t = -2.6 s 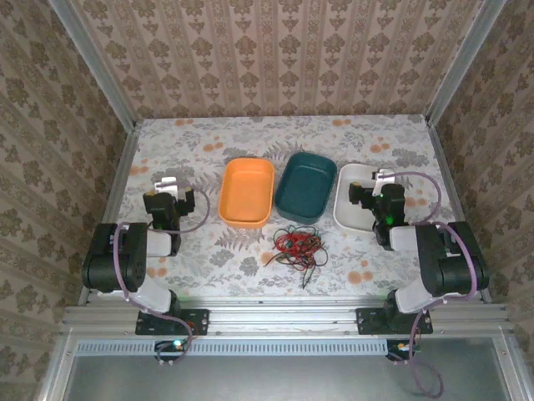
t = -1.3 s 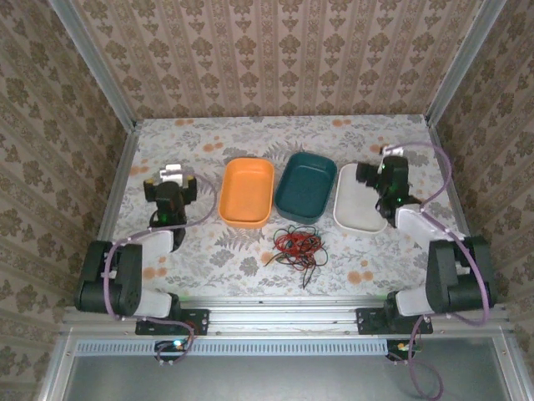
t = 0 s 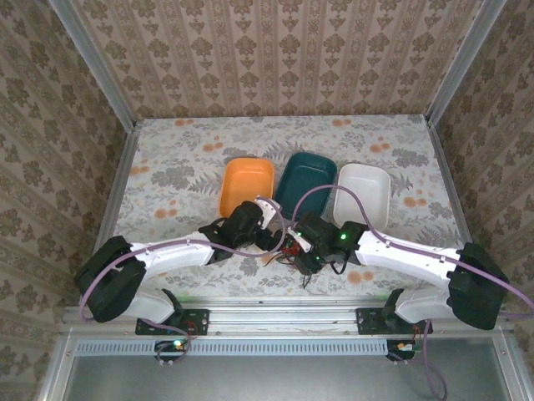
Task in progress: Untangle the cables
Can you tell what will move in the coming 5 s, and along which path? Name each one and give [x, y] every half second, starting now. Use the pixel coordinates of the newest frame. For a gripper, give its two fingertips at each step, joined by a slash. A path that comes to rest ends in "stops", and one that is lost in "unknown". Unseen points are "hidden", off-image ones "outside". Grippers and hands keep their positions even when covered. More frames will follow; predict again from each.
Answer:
short black cable: [302, 252] [301, 254] [303, 251] [306, 246] [306, 244] [304, 245] [307, 247] [310, 249] [314, 244] [323, 224] [345, 175]
long black cable: [303, 256] [302, 257] [303, 255] [303, 252] [304, 251] [304, 252] [308, 255] [311, 258] [313, 254] [314, 248] [317, 254]
orange tray: [246, 192] [245, 193] [246, 196] [247, 200] [243, 199] [234, 192] stops
robot's left gripper: [263, 217]/[285, 233] [263, 219]/[284, 235] [272, 220]/[290, 235] [281, 226]/[283, 228] [274, 222]/[275, 224] [254, 195]/[266, 209] [284, 222]/[296, 244] [284, 223]/[297, 242] [282, 223]/[295, 241] [278, 224]/[291, 240] [277, 226]/[291, 241]
robot's right gripper: [300, 265]/[308, 259] [303, 264]/[305, 262] [297, 249]/[298, 248] [303, 231]/[304, 230] [304, 216]/[304, 216] [297, 234]/[298, 234] [303, 237]/[310, 235] [310, 241]/[319, 239] [315, 225]/[316, 225] [335, 179]/[336, 179] [371, 120]/[372, 120]

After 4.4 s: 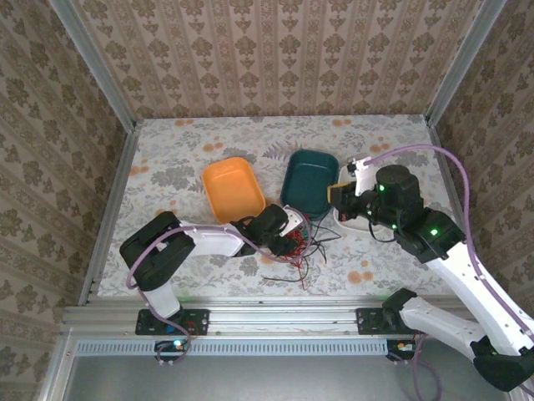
short black cable: [319, 234] [338, 185] [372, 134] [394, 104] [402, 99] [367, 191] [365, 190] [359, 194] [358, 204] stops
long black cable: [314, 246] [317, 254] stops
robot's right gripper: [329, 189]/[330, 189] [363, 128]/[364, 128] [410, 78]/[411, 78] [439, 44]/[440, 44] [428, 54]/[430, 54] [396, 145]/[397, 145] [379, 146]/[380, 147] [361, 145]/[362, 145] [377, 181]/[378, 181] [364, 204]/[364, 204] [360, 196]/[363, 197]

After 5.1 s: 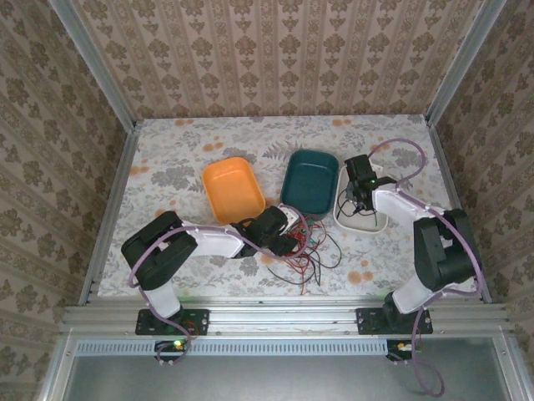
tangled bundle of red, green and black cables: [303, 247] [301, 246] [301, 246] [300, 245] [298, 244] [295, 244] [292, 243] [291, 242] stops
long black cable: [318, 257] [316, 256] [316, 256] [316, 255] [314, 253] [320, 233] [346, 199] [360, 165] [364, 148] [367, 145] [377, 151]
robot's right gripper: [359, 194]/[366, 196] [362, 180]/[377, 186] [349, 202]/[365, 206] [325, 251]/[339, 251] [334, 254]/[334, 254] [356, 192]/[356, 192] [416, 132]/[417, 133] [460, 63]/[461, 64] [456, 23]/[458, 23] [470, 1]/[471, 1] outside

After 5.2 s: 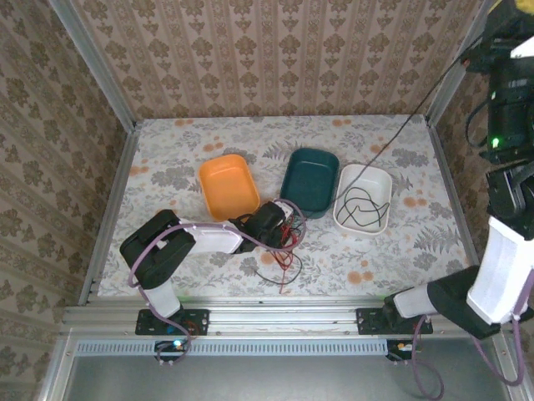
tangled bundle of red, green and black cables: [286, 241] [284, 240] [282, 236] [287, 230] [288, 229] [288, 229] [288, 229] [288, 229] [289, 229] [295, 230] [300, 231]
long black cable: [381, 153] [337, 254] [319, 286] [310, 282] [310, 280] [311, 280] [313, 280] [315, 279] [315, 270] [315, 264] [315, 261]
robot's left gripper: [270, 222]/[284, 233] [277, 227]/[281, 229] [274, 220]/[278, 222] [281, 213]/[285, 215] [281, 212]/[285, 214] [282, 211]/[285, 213] [282, 211]/[286, 213] [283, 209]/[287, 211] [282, 212]/[285, 214] [297, 199]/[302, 202] [278, 226]/[288, 234]
robot's right gripper: outside [342, 170]/[343, 170] [310, 250]/[310, 250] [304, 234]/[305, 233] [297, 238]/[302, 237] [289, 242]/[295, 239] [296, 240]/[306, 235] [298, 244]/[305, 241] [309, 227]/[309, 226] [321, 187]/[322, 186] [404, 109]/[405, 109]

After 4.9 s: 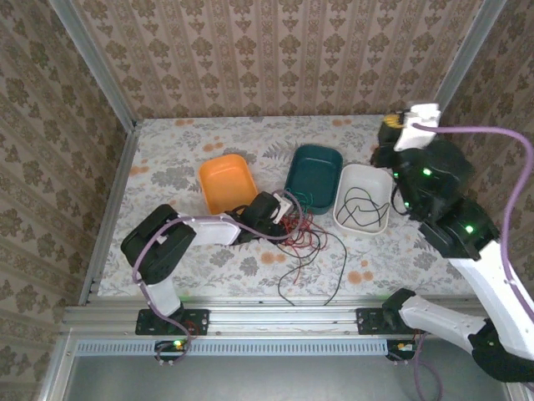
long black cable: [315, 261] [315, 261] [315, 261] [317, 258] [323, 246] [349, 179] [375, 112] [395, 82] [376, 151] [377, 185] [399, 115]
robot's left gripper: [279, 226]/[288, 231] [277, 226]/[289, 234] [274, 223]/[287, 232] [272, 223]/[288, 233] stops
robot's right gripper: [385, 118]/[387, 118] [386, 115]/[387, 115] [318, 234]/[333, 231] [314, 244]/[314, 244] [330, 194]/[331, 193] [378, 128]/[379, 128] [438, 46]/[439, 46] outside [423, 81]/[424, 81] [411, 148]/[412, 148] [469, 71]/[470, 72]

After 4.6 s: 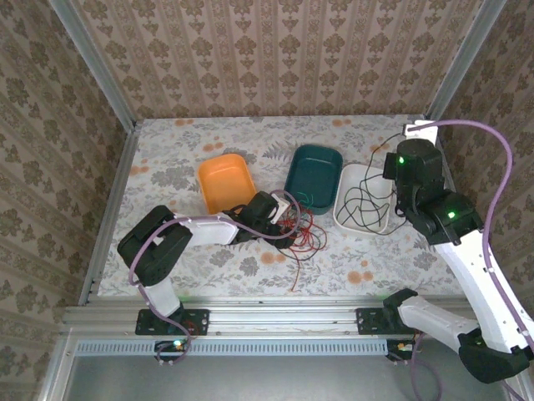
long black cable: [379, 189] [405, 96] [373, 128] [365, 157] [346, 200] [357, 204] stops
robot's right gripper: [408, 147]/[409, 147] [483, 56]/[485, 56] [429, 62]/[430, 62] [415, 102]/[416, 102] [406, 172]/[407, 173] [436, 203]/[437, 204] [449, 210]/[450, 210] [396, 190]/[397, 191] [372, 219]/[373, 219] [363, 209]/[364, 209] [361, 213]/[363, 213]

